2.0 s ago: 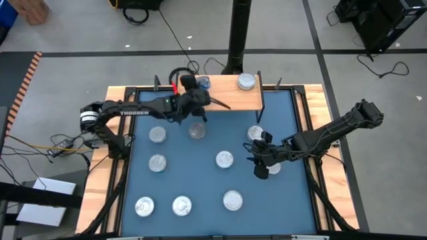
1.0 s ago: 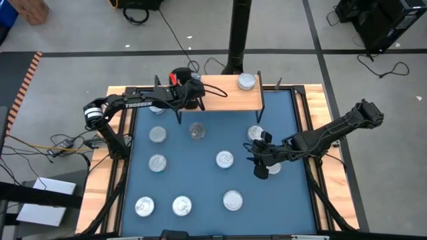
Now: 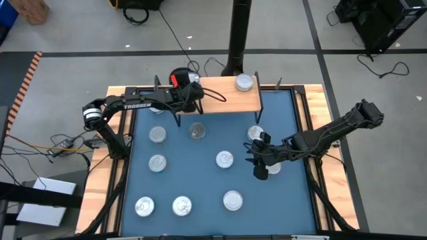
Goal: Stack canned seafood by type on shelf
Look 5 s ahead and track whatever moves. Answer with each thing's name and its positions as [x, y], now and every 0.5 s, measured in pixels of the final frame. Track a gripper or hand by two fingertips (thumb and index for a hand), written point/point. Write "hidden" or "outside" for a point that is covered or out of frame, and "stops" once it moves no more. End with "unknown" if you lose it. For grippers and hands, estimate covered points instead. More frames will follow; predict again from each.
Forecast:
robot's left gripper: [188, 84]/[190, 92] [189, 83]/[191, 94] [200, 88]/[200, 88] [206, 112]/[206, 112] [193, 123]/[193, 123] [190, 113]/[190, 113] [192, 114]/[192, 114] [195, 117]/[195, 117] [199, 118]/[199, 118] [196, 121]/[196, 121] [197, 127]/[197, 127]
robot's right gripper: [246, 160]/[247, 153] [246, 161]/[247, 154] [246, 161]/[247, 154] [245, 158]/[246, 154] [240, 147]/[240, 146] [237, 137]/[237, 137] [235, 138]/[235, 137] [231, 134]/[231, 134] [228, 133]/[228, 132] [227, 128]/[227, 127] [226, 125]/[226, 124]

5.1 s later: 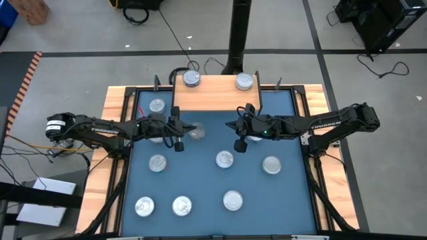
robot's left gripper: [197, 128]/[197, 128] [197, 129]/[197, 129] [198, 128]/[198, 128] [198, 125]/[198, 125] [198, 130]/[198, 130] [197, 121]/[197, 121] [196, 117]/[196, 117] [191, 128]/[191, 128] [181, 143]/[181, 143] [173, 163]/[173, 164] [162, 172]/[162, 172]
robot's right gripper: [226, 125]/[226, 124] [227, 119]/[227, 118] [224, 115]/[224, 114] [218, 112]/[218, 112] [223, 122]/[223, 122] [234, 92]/[234, 91] [234, 89]/[234, 89] [224, 110]/[224, 110] [223, 134]/[223, 133] [226, 155]/[226, 155] [229, 165]/[229, 164]

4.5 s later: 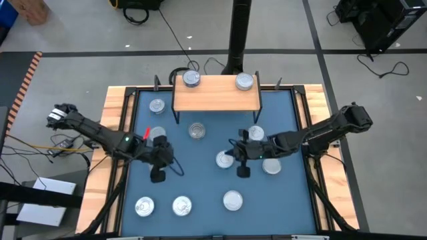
teal labelled can: [157, 163] [157, 163] [157, 163] [157, 163] hidden hidden hidden hidden hidden [170, 168] [170, 167]
robot's left gripper: [173, 163]/[173, 164] [162, 172]/[162, 172] [161, 171]/[162, 175] [160, 169]/[160, 174] [160, 170]/[161, 174] [164, 174]/[164, 176] [164, 175]/[164, 179] [163, 170]/[163, 177] [166, 173]/[166, 174] [174, 175]/[174, 175] [169, 170]/[169, 170]
robot's right gripper: [226, 155]/[226, 155] [229, 165]/[229, 164] [229, 163]/[229, 163] stops

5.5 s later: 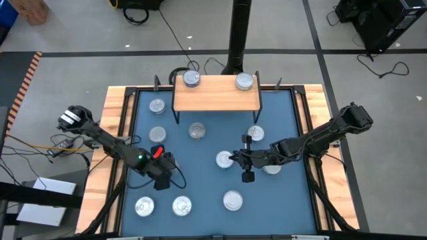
teal labelled can: [171, 165] [180, 166] [181, 166] [182, 166] [182, 166] [182, 166] [182, 166] [181, 167] [183, 168] [189, 170] [196, 170]
robot's left gripper: [171, 168]/[171, 168] [186, 164]/[186, 164] [188, 168]/[188, 168] [179, 176]/[178, 177] [177, 170]/[176, 175] [177, 171]/[176, 176] [178, 170]/[177, 175] [179, 174]/[179, 174] [182, 176]/[182, 176] [188, 180]/[188, 180] [197, 177]/[197, 177]
robot's right gripper: [229, 158]/[229, 158] [229, 158]/[229, 158] [228, 156]/[228, 155] [227, 156]/[228, 155] [227, 154]/[227, 153] [227, 154]/[227, 153] [227, 154]/[227, 153] [227, 154]/[227, 153] [228, 158]/[228, 157] [221, 165]/[221, 161] [212, 175]/[211, 165]

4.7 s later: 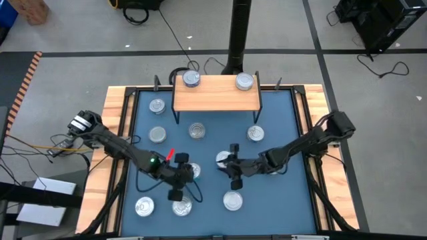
teal labelled can: [192, 171] [199, 169] [204, 169] [206, 168] [206, 169] [207, 171] [208, 166] [208, 158] [206, 145] [207, 129] [211, 109]
robot's left gripper: [192, 180]/[192, 180] [201, 175]/[201, 175] [204, 174]/[204, 174] [206, 173]/[206, 173] [207, 174]/[207, 174] [211, 175]/[210, 179] [205, 167]/[204, 175] [196, 156]/[195, 163] [194, 151]/[194, 158] [194, 149]/[194, 156] [195, 144]/[195, 151]
robot's right gripper: [217, 170]/[217, 163] [209, 176]/[208, 166] [211, 174]/[209, 166] [211, 174]/[209, 166] [210, 173]/[209, 168] [210, 174]/[209, 168] [213, 171]/[212, 166] [213, 165]/[212, 160] [209, 153]/[207, 149] [213, 130]/[211, 125] [217, 97]/[215, 91]

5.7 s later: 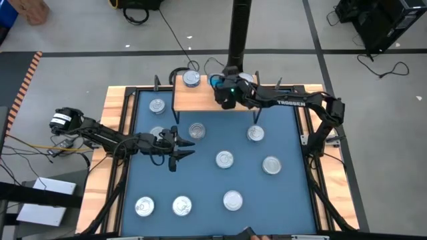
human hand: [251, 239]/[254, 236] [250, 239]/[254, 233] [250, 239]/[254, 232] [249, 239]/[254, 231] [247, 239]/[251, 232] outside outside outside outside outside [279, 237]/[280, 229]
robot's right gripper: [220, 84]/[220, 78] [221, 86]/[221, 79] [221, 87]/[221, 80] [219, 91]/[221, 82] [217, 89]/[219, 81] [226, 90]/[226, 90] [222, 88]/[222, 87] [234, 82]/[234, 82] [242, 81]/[242, 81] stops

